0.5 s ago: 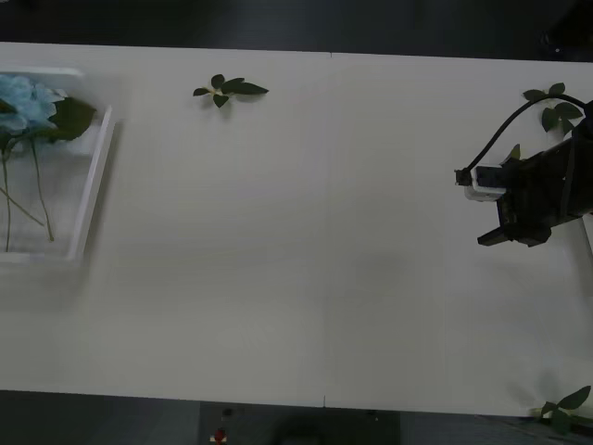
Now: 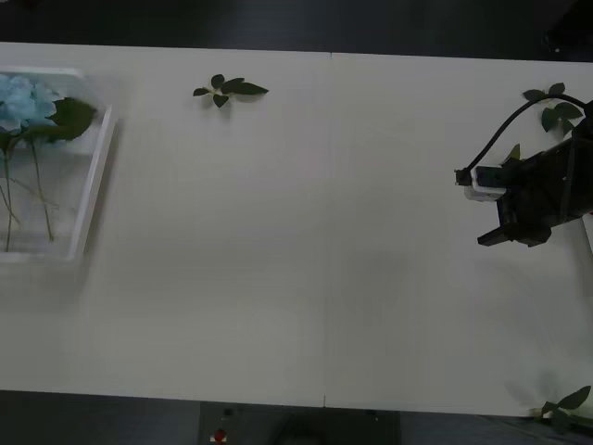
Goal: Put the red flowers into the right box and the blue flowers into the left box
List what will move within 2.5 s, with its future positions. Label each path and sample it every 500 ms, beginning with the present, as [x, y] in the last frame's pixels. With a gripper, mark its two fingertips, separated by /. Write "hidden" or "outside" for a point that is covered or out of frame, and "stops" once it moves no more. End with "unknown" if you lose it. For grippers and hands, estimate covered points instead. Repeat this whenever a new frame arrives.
robot's left gripper: outside outside [16, 156]/outside [173, 242]/[164, 193] [166, 268]/[172, 208] [169, 266]/[173, 204]

